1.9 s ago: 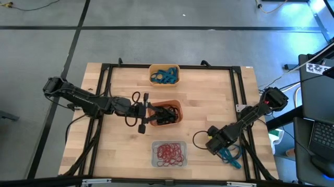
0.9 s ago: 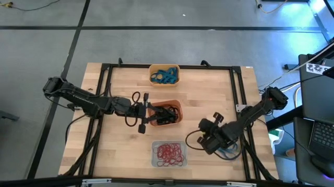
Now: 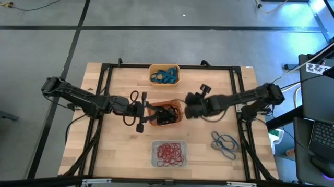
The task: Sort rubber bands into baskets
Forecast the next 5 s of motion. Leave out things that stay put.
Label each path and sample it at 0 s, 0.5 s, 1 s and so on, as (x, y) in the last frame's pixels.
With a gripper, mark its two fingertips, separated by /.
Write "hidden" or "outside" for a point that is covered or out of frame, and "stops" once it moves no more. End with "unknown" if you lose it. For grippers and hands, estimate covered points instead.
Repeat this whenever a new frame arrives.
robot's right gripper: (192, 96)/(193, 96) (178, 75)/(178, 74) (169, 65)/(169, 65) (167, 71)/(171, 66) (171, 76)/(175, 70) (182, 91)/(185, 86) (197, 117)/(198, 111) (213, 136)/(214, 129) (215, 135)/(217, 130) (215, 134)/(217, 130) (214, 130)/(214, 130)

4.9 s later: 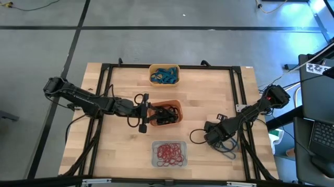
thin blue rubber band: (224, 141) (212, 133) (201, 116) (191, 95) (175, 75) (170, 72) (165, 74) stops
robot's right gripper: (215, 131)/(215, 131) (205, 123)/(205, 122) (199, 108)/(199, 108) (192, 89)/(192, 88) (180, 70)/(180, 70) (173, 63)/(173, 62) (171, 72)/(174, 69) (179, 81)/(182, 75) (193, 106)/(195, 100) (199, 119)/(200, 112) (208, 125)/(209, 119)

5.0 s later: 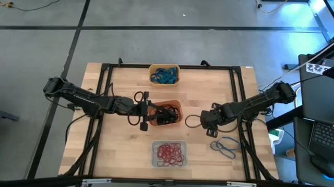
thin blue rubber band: (227, 144) (227, 144) hidden hidden hidden (209, 129) (199, 105) (187, 83) (176, 72) (171, 72) (167, 73)
robot's right gripper: (208, 125)/(209, 119) (218, 137)/(219, 130) (222, 141)/(222, 134) (221, 141)/(221, 136) (217, 139)/(217, 138) (208, 123)/(208, 123) (201, 100)/(201, 100) (190, 79)/(190, 79) (181, 63)/(181, 63) (175, 67)/(175, 66) (174, 75)/(178, 70)

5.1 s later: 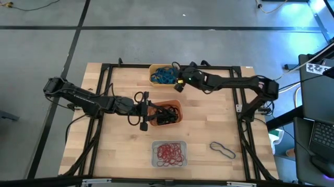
gray-blue rubber band: (223, 150) (223, 150) (223, 150) (223, 150) (223, 150) (220, 149) (208, 140) (195, 117) (187, 93) (180, 78) (174, 73)
robot's right gripper: (175, 76)/(179, 70) (190, 102)/(193, 95) (204, 124)/(205, 118) (212, 137)/(214, 130) (214, 145)/(215, 139) (212, 143)/(212, 143) (201, 134)/(201, 134) (193, 111)/(193, 111) (188, 88)/(188, 88) (182, 72)/(182, 72) (175, 64)/(175, 64)

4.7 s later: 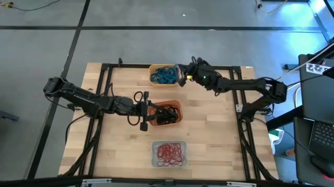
gray-blue rubber band: (177, 73) (173, 74) (170, 75) (168, 76) stops
robot's left gripper: (163, 109)/(163, 114) (163, 109)/(163, 114) (163, 109)/(163, 114) (163, 109)/(163, 114) (163, 109)/(163, 114) (163, 112)/(163, 113) (158, 111)/(158, 111) (145, 108)/(145, 108) (137, 104)/(137, 104) (133, 104)/(133, 104) (131, 107)/(131, 107)
robot's right gripper: (179, 66)/(180, 66) (175, 66)/(175, 66) (175, 71)/(175, 71) (174, 75)/(177, 71) (182, 83)/(184, 80) (194, 98)/(194, 97) (199, 107)/(199, 106) (202, 108)/(202, 108) (203, 111)/(203, 110) (206, 111)/(206, 111) (209, 110)/(209, 109)

